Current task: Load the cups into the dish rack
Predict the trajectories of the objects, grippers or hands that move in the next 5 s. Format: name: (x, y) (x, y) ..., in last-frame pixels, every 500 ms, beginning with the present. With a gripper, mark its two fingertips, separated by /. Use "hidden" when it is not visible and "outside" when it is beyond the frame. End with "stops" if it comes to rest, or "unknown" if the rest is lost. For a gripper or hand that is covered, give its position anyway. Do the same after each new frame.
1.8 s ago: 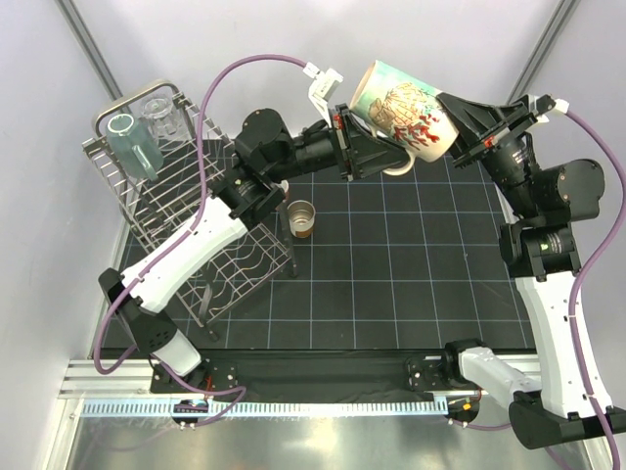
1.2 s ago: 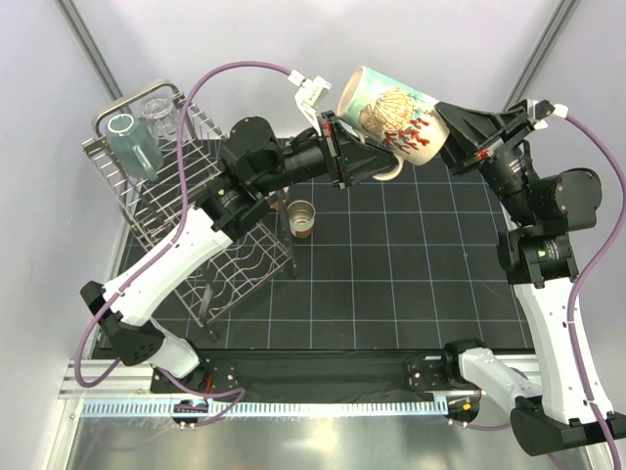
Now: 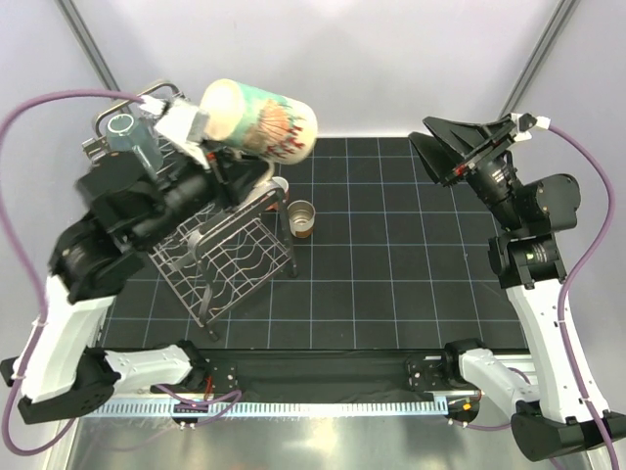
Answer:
tall green seashell mug: (258, 123) (204, 127) (184, 133) (181, 131) (176, 133) (173, 133) (172, 135) stops
robot's left gripper: (261, 160)/(267, 163) (177, 171)/(184, 172) (192, 169)/(199, 170) (177, 171)/(184, 172) (175, 172)/(181, 171) (176, 172)/(182, 171) (175, 176)/(181, 174) (172, 172)/(189, 167) (167, 168)/(204, 157) (177, 188)/(209, 186) (198, 212)/(225, 219)
robot's right gripper: (426, 119)/(414, 132) (418, 130)/(407, 144) (418, 141)/(407, 154) (414, 146)/(404, 159) (403, 150)/(394, 164) (386, 153)/(379, 168) (380, 155)/(373, 170) (378, 156)/(371, 171) (373, 155)/(369, 171) (336, 159)/(349, 169) (316, 207)/(334, 209)

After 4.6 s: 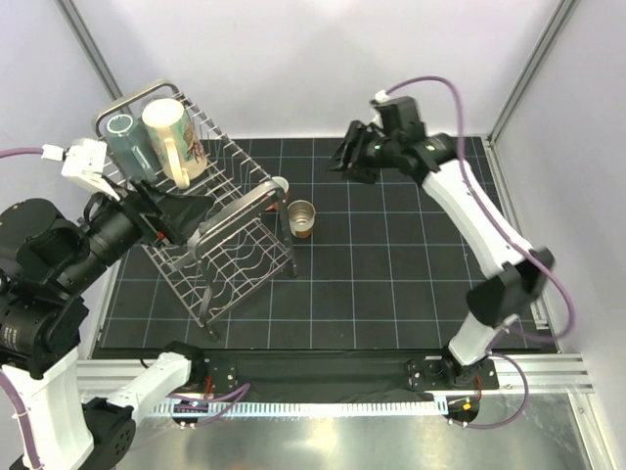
cream cup with brown band: (301, 219) (301, 219) (301, 219) (308, 218) (334, 185) (353, 179) (374, 162) (373, 158) (372, 160) (375, 158) (381, 153)
robot's left gripper: (184, 194)/(214, 195) (200, 214)/(226, 221) (201, 222)/(226, 230) (206, 220)/(227, 227) (236, 183)/(244, 184) (283, 152)/(279, 140) (330, 143)/(327, 128) (358, 145)/(352, 127) (369, 146)/(361, 126) (375, 141)/(367, 124) (377, 145)/(369, 125)
robot's right gripper: (327, 170)/(343, 177) (315, 213)/(333, 214) (311, 211)/(320, 213) (316, 212)/(316, 212) (353, 182)/(353, 182) (380, 184)/(380, 184) (400, 165)/(400, 165) (400, 162)/(400, 162) (398, 163)/(398, 163) (401, 161)/(401, 161) (407, 157)/(408, 157)

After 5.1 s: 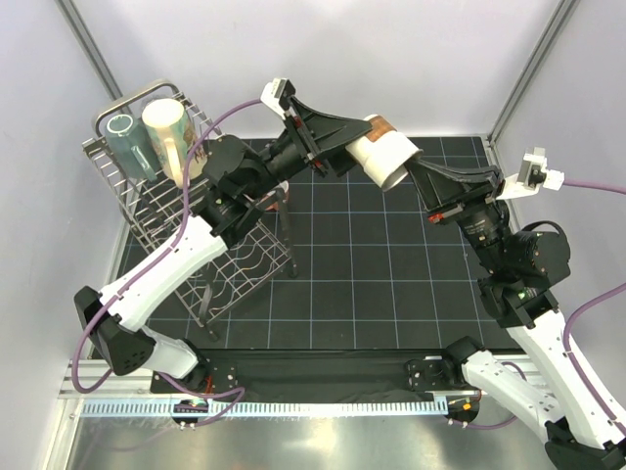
cream cup with brown band: (382, 152) (364, 151) (280, 150) (212, 189) (191, 188) (180, 197) stops
robot's left gripper: (376, 142)/(370, 125) (364, 142)/(366, 130) (242, 129)/(264, 129) (194, 168)/(226, 170) (172, 173)/(206, 174) (166, 190)/(201, 190) (155, 187)/(189, 183) (145, 191)/(190, 184) (164, 205)/(200, 205) (145, 246)/(178, 253) (137, 272)/(169, 278)
robot's right gripper: (407, 157)/(407, 157) (400, 167)/(412, 159) (428, 186)/(445, 181) (410, 185)/(428, 184) (402, 186)/(420, 185) (394, 186)/(411, 185) (385, 194)/(401, 193) (356, 183)/(377, 185) (318, 162)/(340, 164) (292, 165)/(309, 167) (279, 192)/(292, 192)

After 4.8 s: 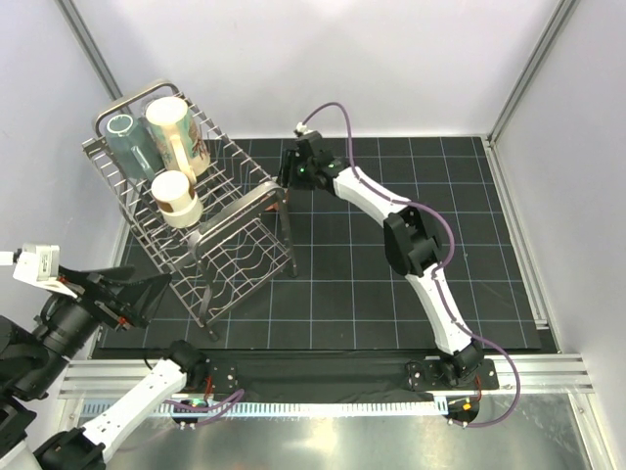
small salmon pink mug: (277, 193) (281, 191) (301, 157) (351, 159) (411, 185) (424, 190) (424, 180) (422, 169) (421, 164) (404, 164) (365, 163)
robot's left gripper: (139, 265)/(172, 271) (133, 275)/(163, 281) (148, 239)/(173, 244) (257, 175)/(282, 177) (351, 180)/(365, 186) (382, 178)/(386, 186) (396, 179)/(395, 184) (413, 191)/(414, 192) (414, 194)/(414, 194) (400, 193)/(401, 193) (363, 188)/(366, 188)
robot's right gripper: (279, 185)/(295, 186) (290, 191)/(293, 191) (312, 157)/(315, 157) (367, 139)/(371, 139) (430, 176)/(433, 176) (430, 171)/(432, 170) (434, 158)/(435, 155) (428, 146)/(430, 144) (425, 144)/(427, 142) (414, 152)/(422, 145) (410, 157)/(422, 150)

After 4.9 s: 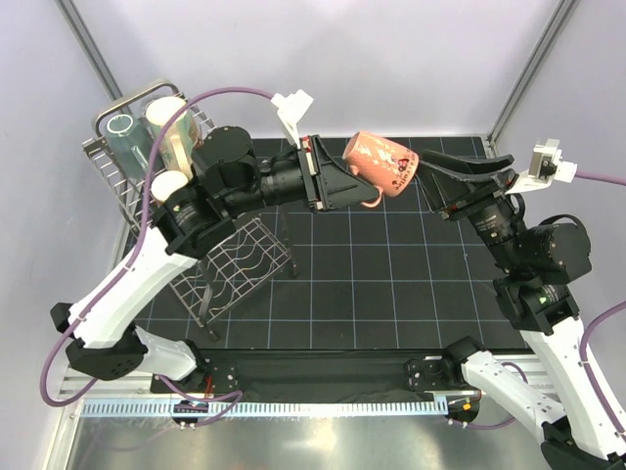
small salmon pink mug: (380, 164) (292, 157) (237, 149) (223, 154) (220, 165) (218, 171) stops
robot's left gripper: (375, 191)/(377, 191) (290, 178)/(293, 178) (228, 170)/(232, 169) (223, 177)/(227, 177) (221, 185)/(225, 185) (218, 193)/(222, 192) (217, 198)/(221, 197) (220, 195)/(224, 195) (219, 193)/(229, 192) (216, 190)/(237, 188) (183, 193)/(217, 190)
robot's right gripper: (411, 157)/(422, 149) (408, 163)/(421, 159) (401, 169)/(415, 167) (397, 173)/(411, 173) (396, 174)/(409, 174) (396, 174)/(409, 174) (394, 174)/(407, 174) (393, 178)/(406, 179) (392, 179)/(405, 179) stops

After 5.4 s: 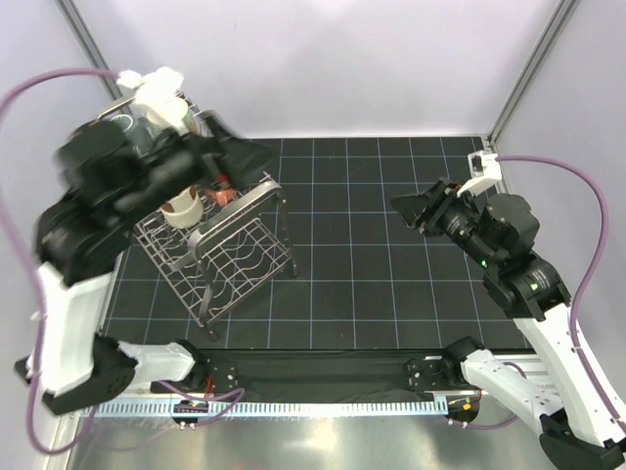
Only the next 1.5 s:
robot's left gripper: (248, 149)/(280, 151) (370, 210)/(408, 227) (330, 308)/(354, 338) (300, 308)/(324, 332)
robot's right gripper: (394, 199)/(408, 200) (394, 249)/(415, 251) (392, 270)/(417, 267) (384, 277)/(406, 282)

